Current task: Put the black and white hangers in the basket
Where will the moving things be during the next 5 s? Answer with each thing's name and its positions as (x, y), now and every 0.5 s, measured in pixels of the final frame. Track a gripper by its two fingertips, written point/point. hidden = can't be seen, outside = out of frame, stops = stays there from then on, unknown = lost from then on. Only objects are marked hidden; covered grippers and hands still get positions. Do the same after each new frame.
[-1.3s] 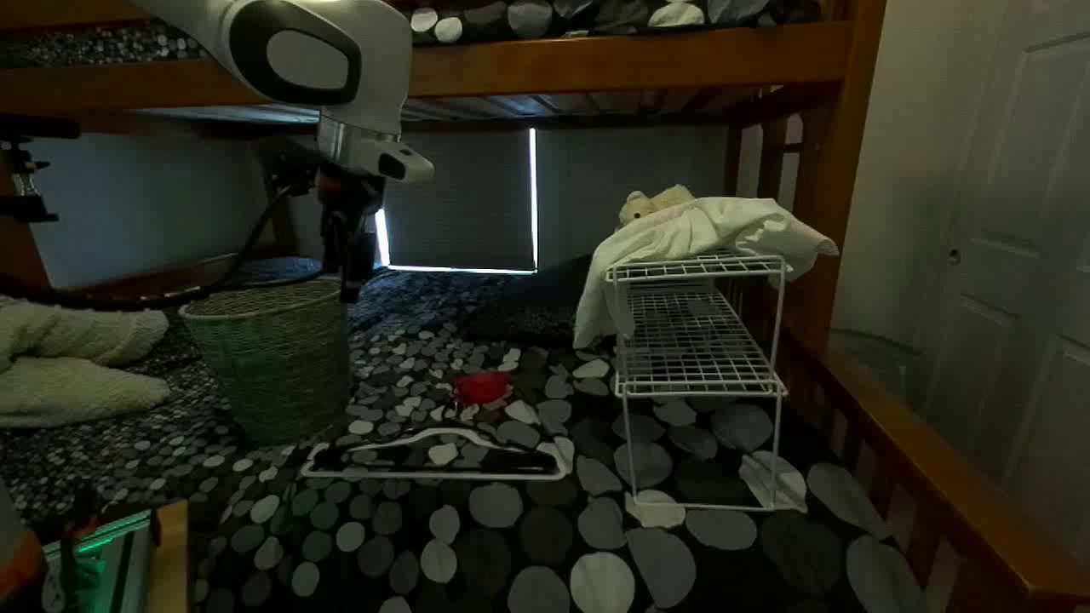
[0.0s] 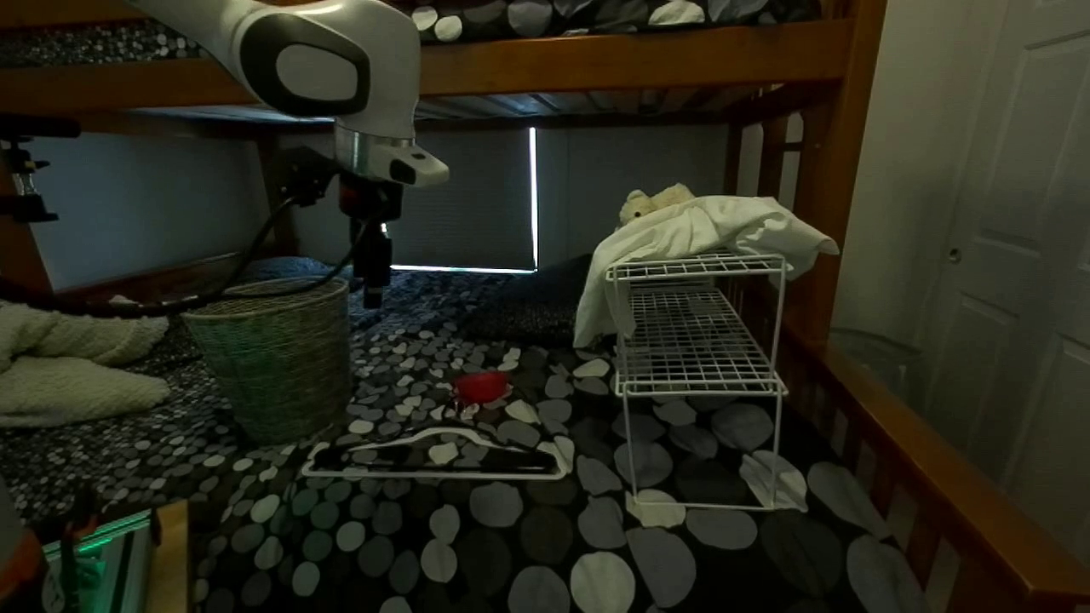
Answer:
white hanger: (438, 455) (438, 455) (438, 455) (439, 454) (441, 452) (444, 430) (447, 368) (450, 306) (439, 240) (409, 171) (401, 145)
black hanger: (436, 455) (436, 455) (436, 455) (437, 454) (438, 452) (441, 432) (445, 374) (449, 316) (442, 250) (421, 176) (411, 151)
gripper: (372, 307)/(360, 279) (457, 389)/(459, 355) (460, 433)/(475, 402) (476, 442)/(492, 411) (492, 457)/(502, 438) (500, 445)/(502, 440) (500, 410)/(502, 405) (497, 320)/(499, 314) (497, 190)/(497, 184) (447, 139)/(446, 133) (442, 106)/(440, 98)

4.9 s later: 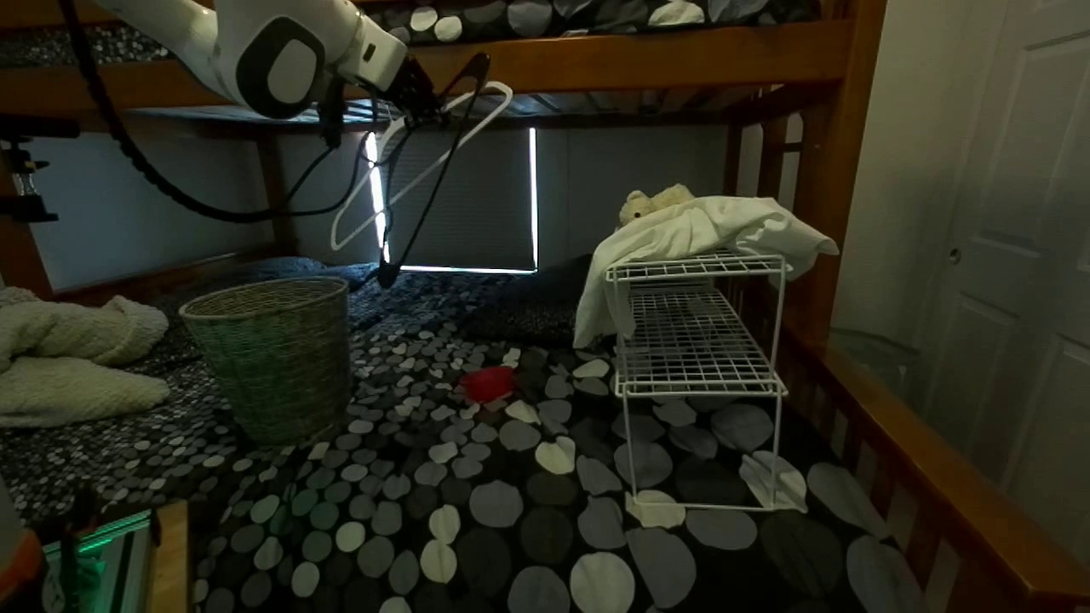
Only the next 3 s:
white hanger: (414, 157) (364, 118) (313, 146) (305, 204) (297, 248) (292, 286) (287, 324)
black hanger: (424, 162) (377, 126) (329, 155) (323, 219) (310, 264) (296, 300) (283, 336)
gripper: (448, 123)/(446, 116) (390, 82)/(387, 74) (349, 112)/(348, 104) (343, 177)/(343, 170) (397, 214)/(397, 208) (364, 230)/(361, 207) (405, 217)/(403, 180)

